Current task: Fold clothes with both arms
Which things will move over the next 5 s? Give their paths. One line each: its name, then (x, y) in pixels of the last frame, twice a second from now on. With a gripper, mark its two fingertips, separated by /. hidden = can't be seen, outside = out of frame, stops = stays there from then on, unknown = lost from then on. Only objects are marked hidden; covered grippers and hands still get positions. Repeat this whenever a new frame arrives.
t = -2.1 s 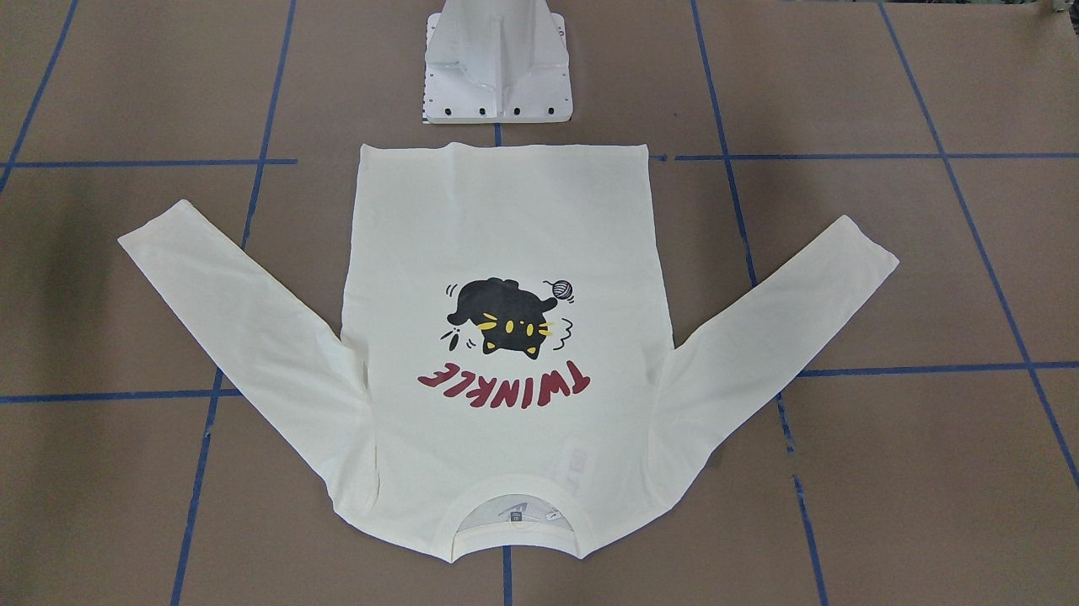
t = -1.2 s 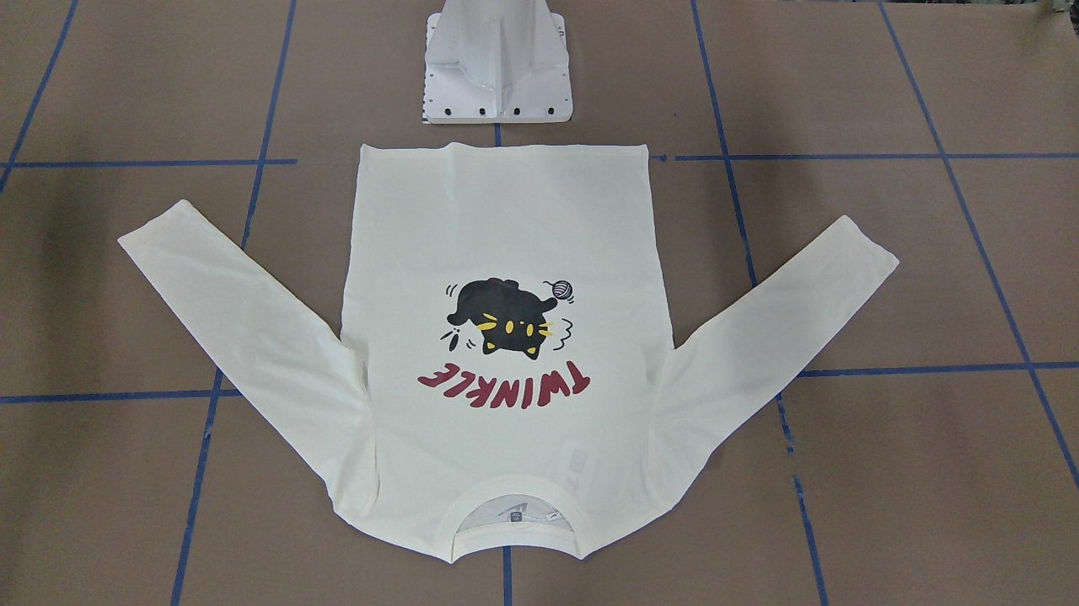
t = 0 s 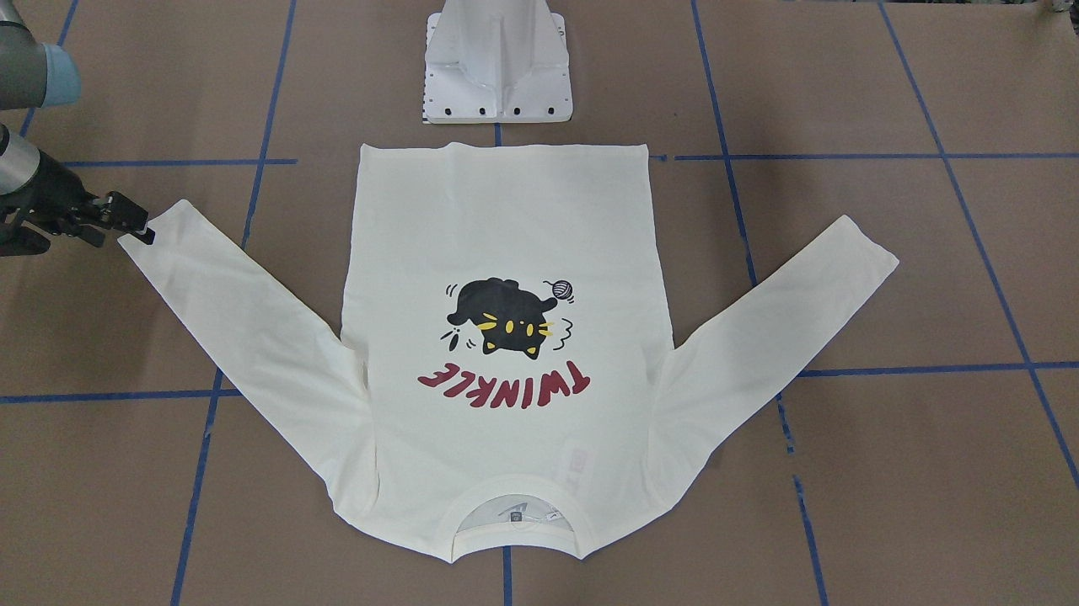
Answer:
white long-sleeved shirt: (507, 350) (507, 350) (507, 350) (507, 350) (507, 350) (508, 350) (516, 352) (528, 353) (540, 353) stops
robot's left gripper: outside outside outside outside outside outside outside outside outside outside/(1031, 214) (959, 259)/(912, 255)
robot's right gripper: (154, 242)/(107, 245) (139, 242)/(97, 242) (148, 256)/(108, 254) (150, 250)/(113, 249) (146, 245)/(115, 244) (139, 239)/(139, 239) (212, 243)/(211, 243) (430, 270)/(429, 270) (680, 267)/(673, 267) (730, 257)/(680, 261) (600, 257)/(542, 259)

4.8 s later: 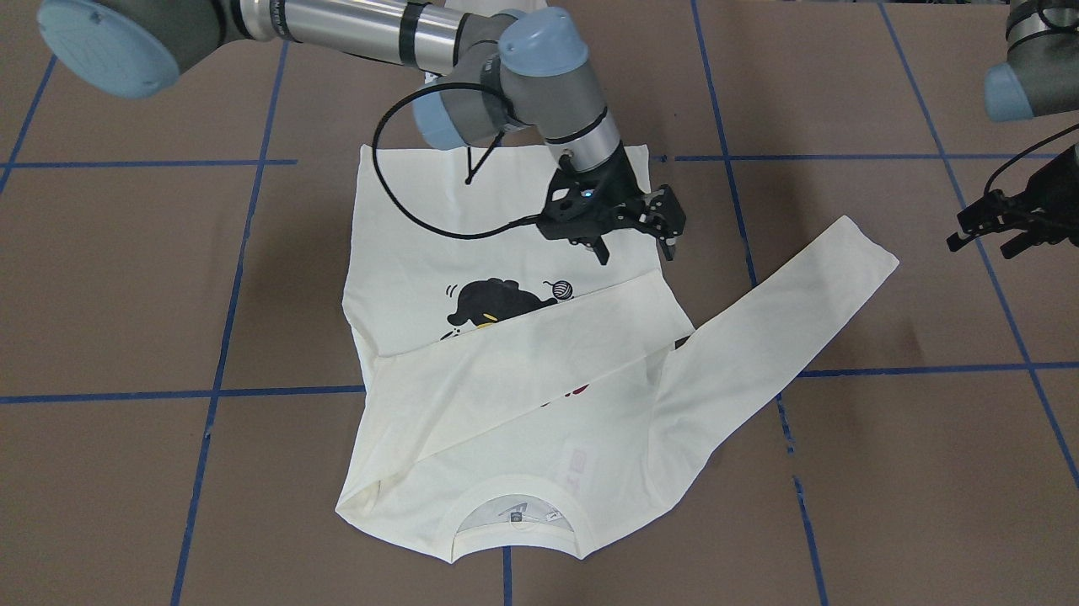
white long-sleeved shirt: (541, 352) (541, 352) (541, 352) (541, 352) (541, 352) (538, 353) (528, 355) (513, 354) stops
robot's left gripper: (999, 254)/(948, 247) (928, 257)/(882, 254) (917, 261)/(875, 258) (911, 266)/(877, 263) (889, 267)/(887, 267) (853, 256)/(853, 256) (706, 260)/(705, 260) (426, 282)/(426, 282) (350, 277)/(342, 277) (516, 289)/(470, 286) (618, 286)/(576, 281)
robot's right gripper: (669, 257)/(608, 261) (516, 251)/(461, 251) (492, 249)/(437, 248) (487, 248)/(433, 248) (478, 242)/(424, 243) (450, 239)/(397, 238) (340, 239)/(288, 240) (226, 255)/(174, 257) (212, 262)/(159, 263) (295, 250)/(243, 250) (407, 177)/(363, 169)

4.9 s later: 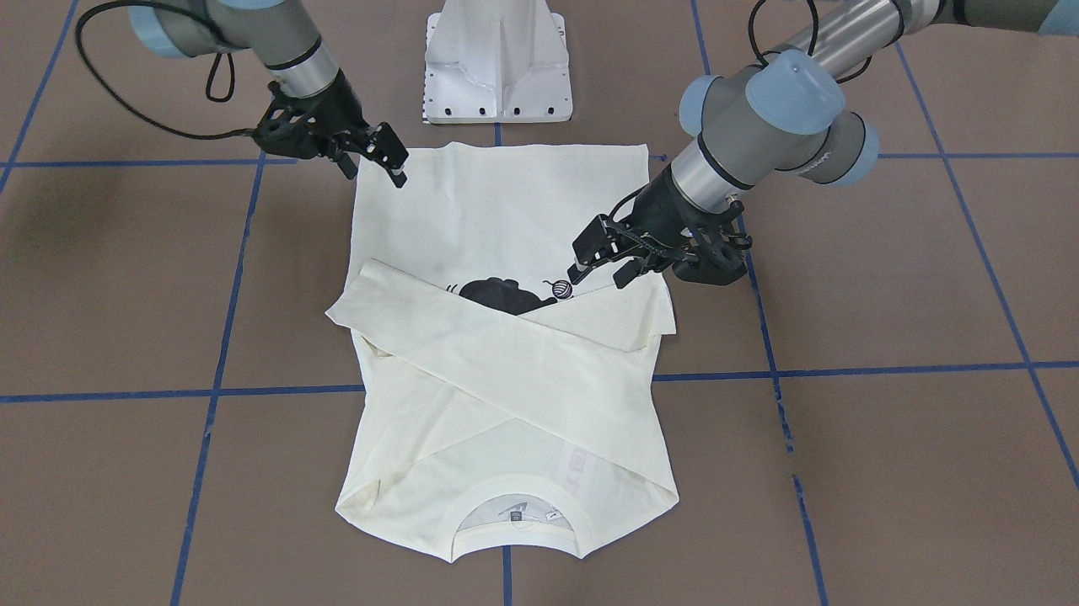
white long-sleeved shirt: (506, 352) (506, 352) (506, 352) (506, 352) (506, 350) (506, 350) (506, 350) (506, 350) (506, 350) (505, 347) (501, 325)
robot's left gripper: (615, 286)/(572, 281) (632, 287)/(590, 284) (634, 285)/(590, 282) (637, 280)/(594, 278) (647, 195)/(608, 203) (662, 147)/(630, 162) (655, 136)/(626, 151) (657, 146)/(631, 159) (644, 154)/(641, 156) (636, 141)/(636, 141) (636, 102)/(636, 102)
robot's right gripper: (402, 185)/(358, 177) (405, 151)/(366, 138) (389, 156)/(358, 145) (370, 156)/(368, 155) (380, 140)/(378, 140) (381, 136)/(380, 135) (381, 136)/(380, 136) (380, 136)/(379, 136) (379, 136)/(378, 136) (381, 132)/(379, 132) (376, 89)/(375, 89)

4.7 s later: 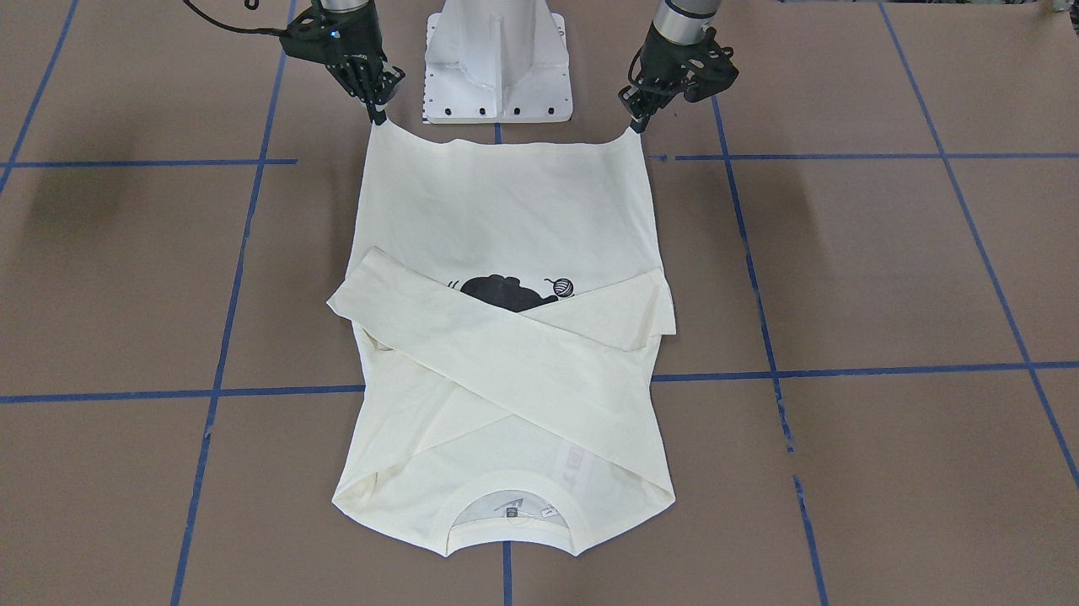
white long-sleeved shirt: (504, 345) (499, 315) (495, 285) (494, 319) (494, 341) (494, 351) (494, 361) (493, 371) stops
robot's left gripper: (635, 132)/(635, 132) (638, 81)/(638, 81) (644, 77)/(644, 77) (654, 184)/(654, 184) (666, 278)/(666, 278) (682, 343)/(682, 343) (679, 370)/(678, 370) (686, 392)/(685, 392) (685, 403)/(682, 404) (696, 407)/(681, 411) (698, 409)/(680, 412)
robot's right gripper: (381, 124)/(380, 124) (370, 68)/(369, 67) (363, 64)/(362, 64) (370, 152)/(369, 152) (353, 263)/(351, 262) (344, 316)/(343, 315) (339, 396)/(337, 396) (338, 445)/(337, 444) (324, 454)/(322, 453) (322, 454)/(318, 453) (333, 412)/(309, 404)

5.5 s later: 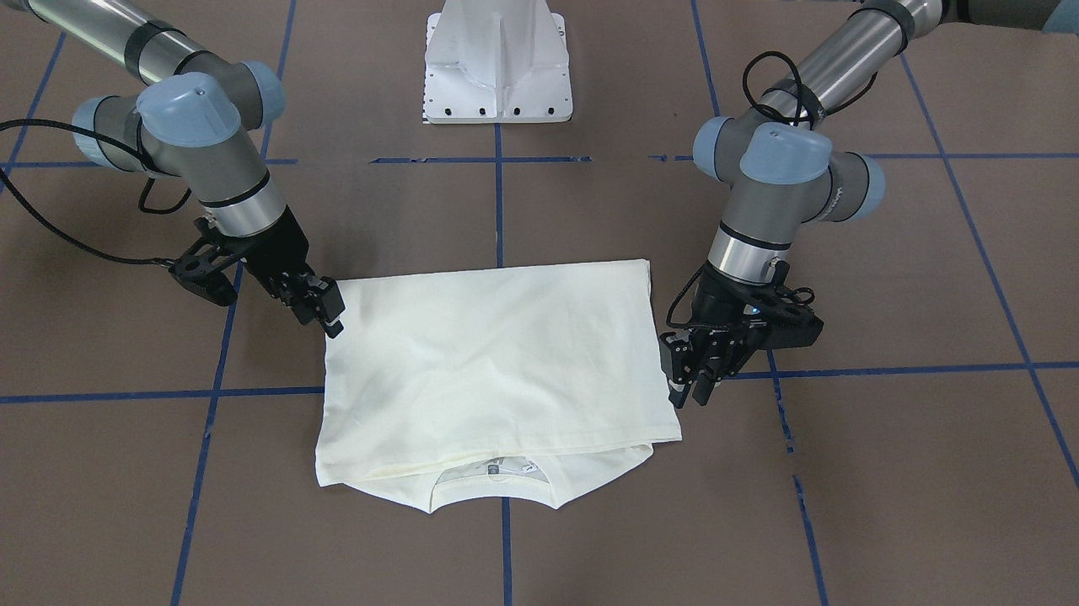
white long-sleeved shirt: (494, 377) (494, 377) (494, 377) (494, 377) (480, 351) (447, 289) (414, 228) stops
robot's left gripper: (697, 404)/(676, 406) (697, 402)/(673, 405) (696, 400)/(670, 402) (693, 397)/(668, 400) (692, 396)/(667, 398) (685, 389)/(659, 391) (674, 354)/(649, 354) (632, 271)/(608, 272) (583, 215)/(558, 225) (582, 215)/(558, 226) (580, 225)/(558, 235)
robot's right gripper: (337, 335)/(313, 324) (337, 309)/(307, 295) (338, 303)/(307, 288) (337, 295)/(317, 285) (326, 283)/(324, 282) (329, 179)/(327, 179) (364, 51)/(360, 50) (377, 82)/(340, 78) (359, 128)/(322, 123) (355, 139)/(319, 132) (354, 144)/(318, 137)

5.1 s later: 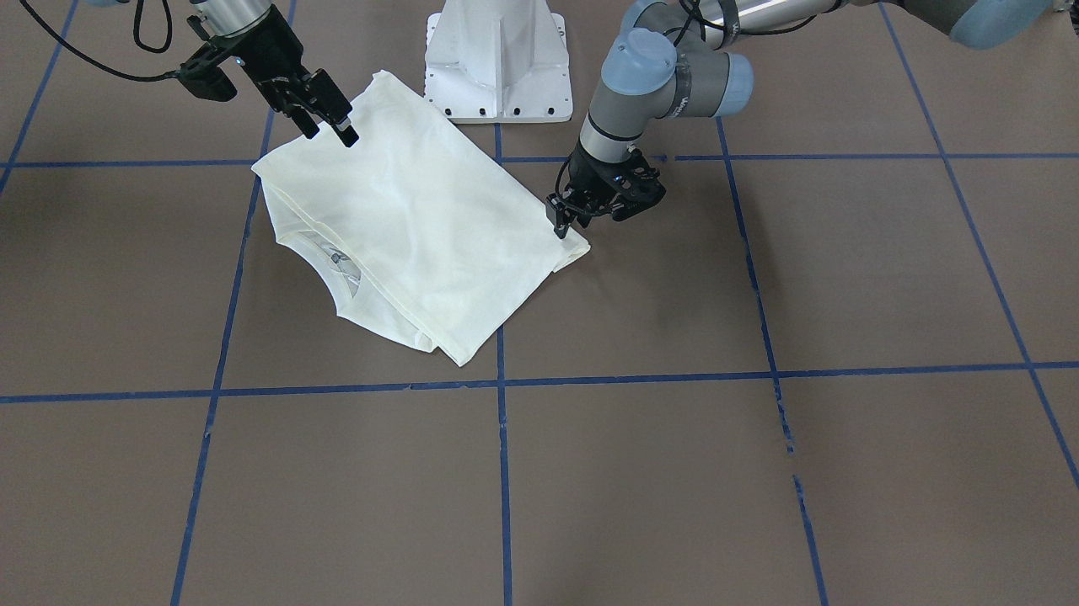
white long-sleeved shirt: (413, 226) (429, 238) (451, 262) (484, 309) (502, 335) stops
robot's left gripper: (579, 227)/(558, 237) (569, 239)/(568, 239) (610, 305)/(609, 306) (616, 433)/(615, 434) (636, 409)/(599, 417) (645, 378)/(608, 383) (653, 366)/(616, 370) (654, 366)/(617, 369) (653, 365)/(617, 369) (653, 365)/(616, 368) (648, 342)/(613, 345)
robot's right gripper: (354, 145)/(317, 138) (354, 147)/(317, 139) (354, 147)/(318, 139) (366, 148)/(329, 141) (415, 163)/(377, 157) (463, 184)/(427, 177) (450, 208)/(421, 200) (440, 210)/(411, 200) (436, 209)/(414, 201) (428, 202)/(427, 202) (433, 194)/(431, 194)

